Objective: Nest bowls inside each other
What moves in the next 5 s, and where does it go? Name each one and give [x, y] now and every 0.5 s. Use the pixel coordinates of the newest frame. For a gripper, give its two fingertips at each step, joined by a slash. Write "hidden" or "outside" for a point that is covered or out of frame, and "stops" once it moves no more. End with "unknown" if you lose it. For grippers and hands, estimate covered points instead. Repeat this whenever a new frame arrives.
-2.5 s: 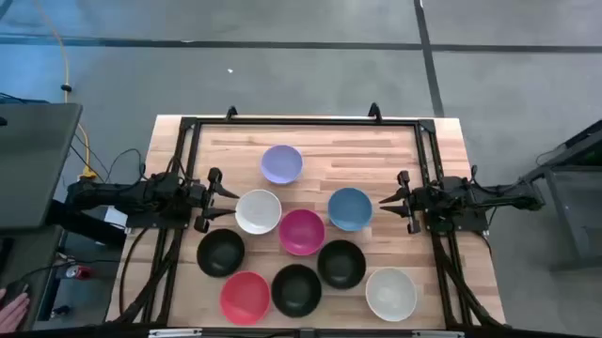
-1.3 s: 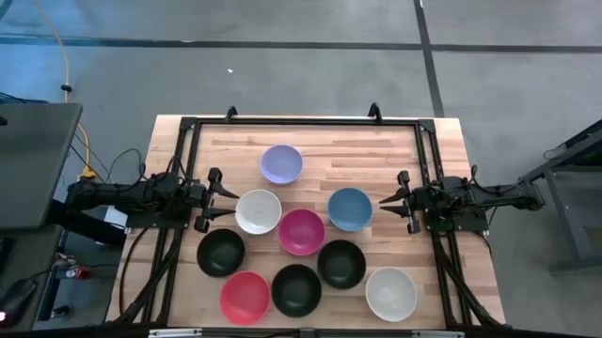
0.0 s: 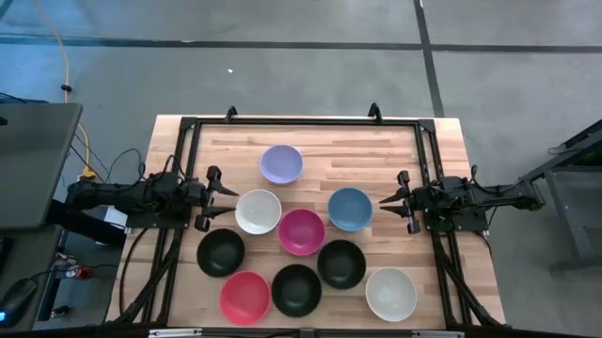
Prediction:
robot's left gripper: [239, 196]/[237, 208] [239, 194]/[236, 205] [229, 185]/[224, 195] [227, 184]/[222, 194] [227, 184]/[222, 194] [228, 184]/[222, 194] [229, 181]/[222, 188] [240, 189]/[237, 194] [238, 185]/[235, 192] [236, 193]/[236, 201] [236, 198]/[236, 206]
robot's right gripper: [380, 207]/[379, 203] [380, 207]/[379, 203] [384, 202]/[382, 200] [382, 203]/[381, 202] [382, 203]/[381, 202] [382, 203]/[381, 202] [381, 199]/[380, 198] [379, 200]/[378, 199] [377, 184]/[377, 181] [366, 190]/[368, 188] [372, 198]/[375, 196]

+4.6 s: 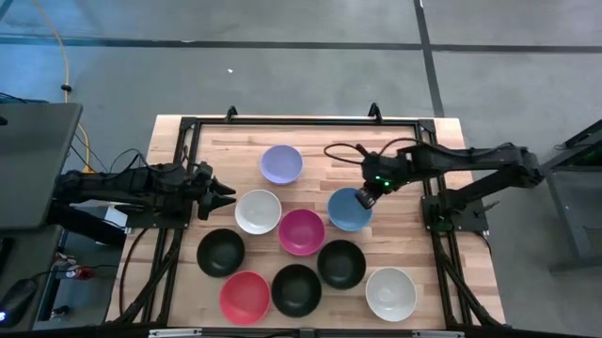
blue bowl: [350, 209] [350, 209] [350, 209] [350, 209] [350, 209] [350, 209] [349, 209] [348, 207] [347, 205] [331, 209] [313, 207]
robot's right gripper: [363, 190]/[365, 188] [370, 200]/[373, 197] [366, 197]/[371, 194] [361, 192]/[366, 188] [359, 196]/[364, 191] [360, 192]/[363, 190] [358, 195]/[360, 192] [360, 193]/[360, 193] [363, 191]/[363, 191] [346, 200]/[346, 200] [330, 199]/[330, 199]

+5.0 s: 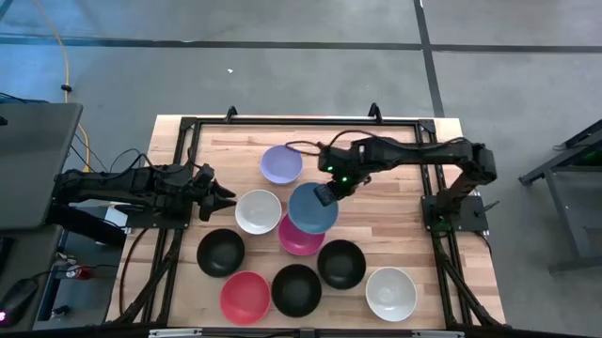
blue bowl: [313, 207] [300, 228] [302, 231] stops
robot's right gripper: [330, 199]/[330, 199] [317, 215]/[317, 215] [317, 217]/[319, 215] [318, 216]/[320, 214] [316, 217]/[316, 217] [313, 220]/[316, 217] [312, 220]/[317, 216] [308, 188]/[311, 182] [323, 167]/[327, 161] [329, 180]/[332, 174] [330, 184]/[334, 177]

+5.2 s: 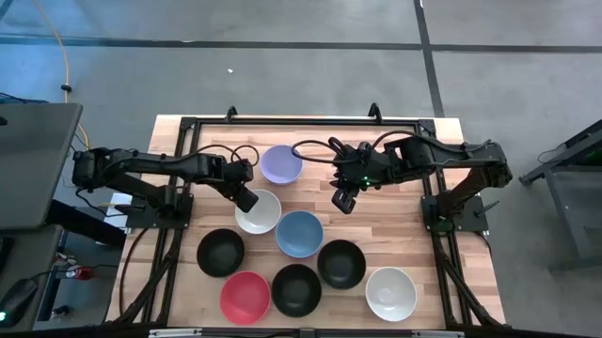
white bowl: [258, 211] [259, 207] [269, 201] [282, 209] [295, 227] [300, 230] [303, 234] stops
robot's left gripper: [243, 195]/[245, 197] [246, 194]/[246, 194] [252, 178]/[252, 178] [271, 194]/[271, 194] [289, 205]/[289, 205] [291, 209]/[291, 209] [296, 213]/[297, 214] [281, 183]/[285, 192] [264, 141]/[270, 149] [263, 147]/[268, 154] [265, 150]/[269, 156]
robot's right gripper: [330, 184]/[334, 177] [330, 184]/[334, 177] [333, 186]/[336, 179] [334, 186]/[337, 179] [351, 178]/[353, 170] [367, 188]/[369, 180] [374, 195]/[377, 187] [374, 197]/[378, 189] [367, 221]/[372, 215] [363, 220]/[368, 214] [359, 219]/[364, 214]

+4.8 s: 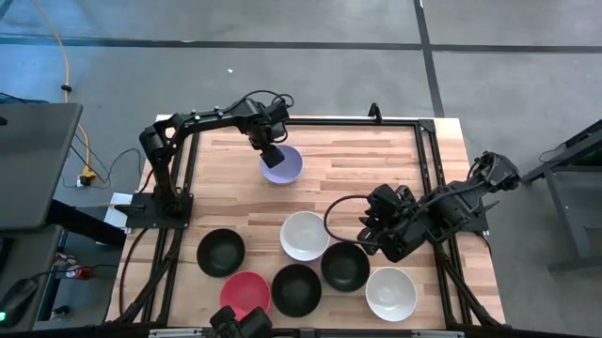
lavender bowl: [281, 164] [282, 165] [283, 166] [285, 167] [286, 168] [280, 175] [276, 170] [291, 190] [301, 216] [306, 230] [305, 235]
robot's left gripper: [264, 150]/[269, 157] [265, 150]/[267, 154] [266, 152]/[268, 155] [269, 157]/[272, 161] [271, 157]/[272, 160] [270, 160]/[270, 160] [267, 155]/[267, 155] [286, 171]/[286, 171] [299, 196]/[299, 196] [304, 209]/[304, 209] [299, 211]/[299, 211]

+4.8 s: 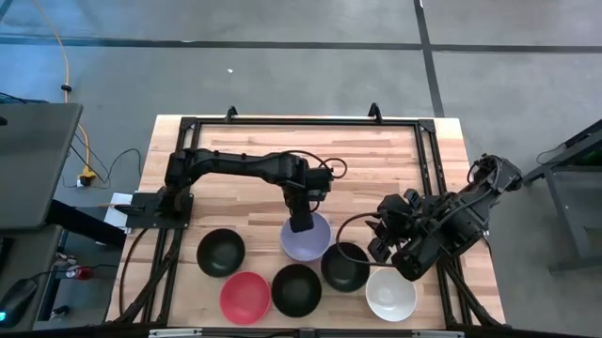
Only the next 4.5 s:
robot's left gripper: [302, 214]/[302, 214] [299, 212]/[299, 212] [299, 209]/[300, 217] [299, 183]/[300, 195] [282, 154]/[280, 168] [260, 146]/[257, 162] [253, 151]/[249, 166] [259, 160]/[254, 175] [257, 174]/[251, 189] [256, 179]/[250, 195]
robot's right gripper: [366, 222]/[371, 216] [364, 229]/[368, 223] [362, 233]/[367, 227] [369, 247]/[375, 242] [372, 266]/[379, 263] [368, 278]/[375, 275] [379, 295]/[385, 292] [383, 318]/[389, 313] [378, 326]/[383, 320] [381, 320]/[387, 315]

